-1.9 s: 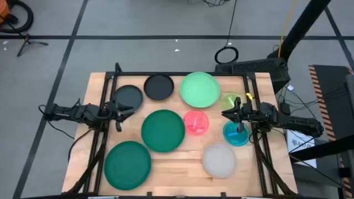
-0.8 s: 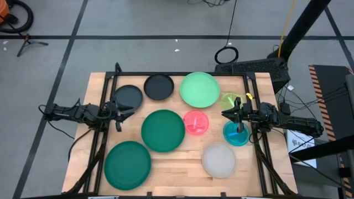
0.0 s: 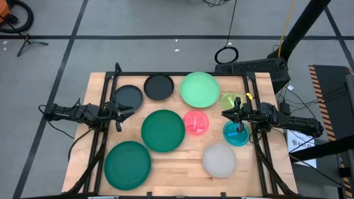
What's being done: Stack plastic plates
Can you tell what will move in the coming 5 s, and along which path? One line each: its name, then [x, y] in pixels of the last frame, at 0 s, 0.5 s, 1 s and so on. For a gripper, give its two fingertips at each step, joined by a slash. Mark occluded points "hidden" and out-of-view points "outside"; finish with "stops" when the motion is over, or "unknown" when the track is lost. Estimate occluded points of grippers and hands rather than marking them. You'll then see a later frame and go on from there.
robot's left gripper: [134, 108]/[135, 113] [134, 108]/[135, 113] [134, 108]/[135, 113] [134, 108]/[135, 113] [134, 108]/[135, 113] [134, 108]/[135, 113] [130, 103]/[130, 107] [125, 98]/[126, 103] [121, 91]/[123, 96] stops
robot's right gripper: [221, 115]/[221, 114] [222, 115]/[221, 114] [221, 115]/[221, 114] [222, 115]/[221, 114] [221, 115]/[221, 114] [221, 115]/[221, 114] [222, 115]/[222, 113] [221, 107]/[221, 106] [211, 104]/[211, 102] [200, 104]/[200, 103] [186, 104]/[187, 103]

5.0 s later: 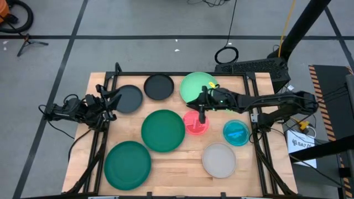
robot's left gripper: [119, 90]/[121, 95] [119, 89]/[121, 94] [117, 88]/[120, 93] [124, 91]/[126, 96] [136, 97]/[138, 101] [143, 104]/[145, 108] [147, 107]/[149, 110] [146, 115]/[148, 119] [146, 111]/[148, 119] [145, 112]/[148, 120] [146, 115]/[148, 122]
robot's right gripper: [186, 104]/[187, 103] [176, 102]/[176, 100] [174, 106]/[174, 104] [174, 107]/[174, 106] [173, 107]/[174, 106] [181, 99]/[181, 98] [190, 104]/[190, 102] [198, 105]/[198, 103] stops

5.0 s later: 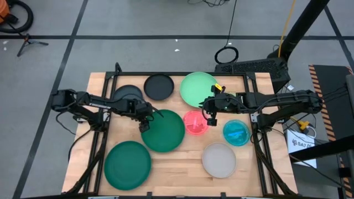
dark green plate: [163, 131] [162, 132] [160, 132] [163, 125] [170, 112] [182, 97] [196, 80] [198, 81] [198, 83] stops
robot's left gripper: [146, 115]/[148, 122] [146, 118]/[147, 121] [147, 118]/[148, 119] [153, 110]/[154, 111] [158, 97]/[158, 97] [169, 73]/[169, 73] [179, 68]/[179, 69] [182, 68]/[182, 69] [181, 71]/[182, 71] stops
robot's right gripper: [199, 106]/[199, 104] [199, 106]/[199, 104] [199, 106]/[199, 104] [201, 107]/[201, 105] [205, 107]/[205, 105] [209, 105]/[210, 103] stops

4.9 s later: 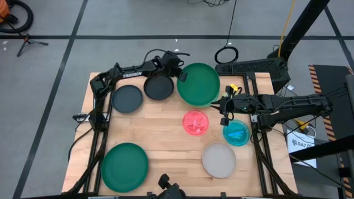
robot's left gripper: [183, 72]/[183, 72] [183, 71]/[183, 71] [183, 71]/[183, 72] [183, 71]/[184, 72] [182, 70]/[185, 72] [181, 81]/[183, 84] [161, 109]/[160, 113] [153, 124]/[151, 128] [140, 129]/[140, 134] [136, 139]/[135, 143] [136, 139]/[135, 145]

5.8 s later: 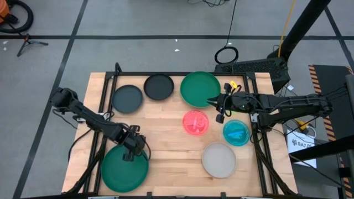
dark teal-green plate: [125, 167] [125, 168] [128, 169] [136, 161] [150, 136] [164, 112] [178, 90] [190, 80] [194, 83] [194, 83] [200, 88]
robot's left gripper: [139, 143]/[138, 150] [141, 146]/[139, 153] [140, 149]/[140, 150] [141, 140]/[141, 140] [151, 106]/[151, 106] [151, 83]/[151, 83] [163, 76]/[163, 76] [175, 67]/[175, 67] [179, 69]/[179, 69] [179, 69]/[181, 70] [181, 71]/[182, 72]

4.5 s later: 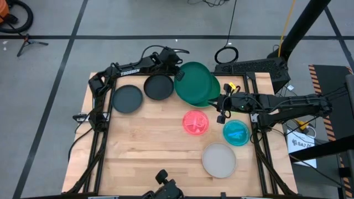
dark teal-green plate: [194, 83] [200, 88] stops
robot's left gripper: [179, 69]/[181, 70] [181, 71]/[182, 72] [183, 84]/[183, 85] [181, 92]/[181, 94] [167, 102]/[167, 104] [156, 95]/[156, 98] [148, 100]/[148, 102] [137, 91]/[138, 94] stops
robot's right gripper: [208, 102]/[208, 100] [208, 102]/[208, 100] [208, 102]/[208, 100] [207, 102]/[208, 101] [198, 101]/[198, 99] [181, 95]/[182, 93] [166, 90]/[166, 89] [154, 92]/[155, 91] [154, 100]/[154, 99] [157, 100]/[158, 97] [157, 101]/[159, 95]

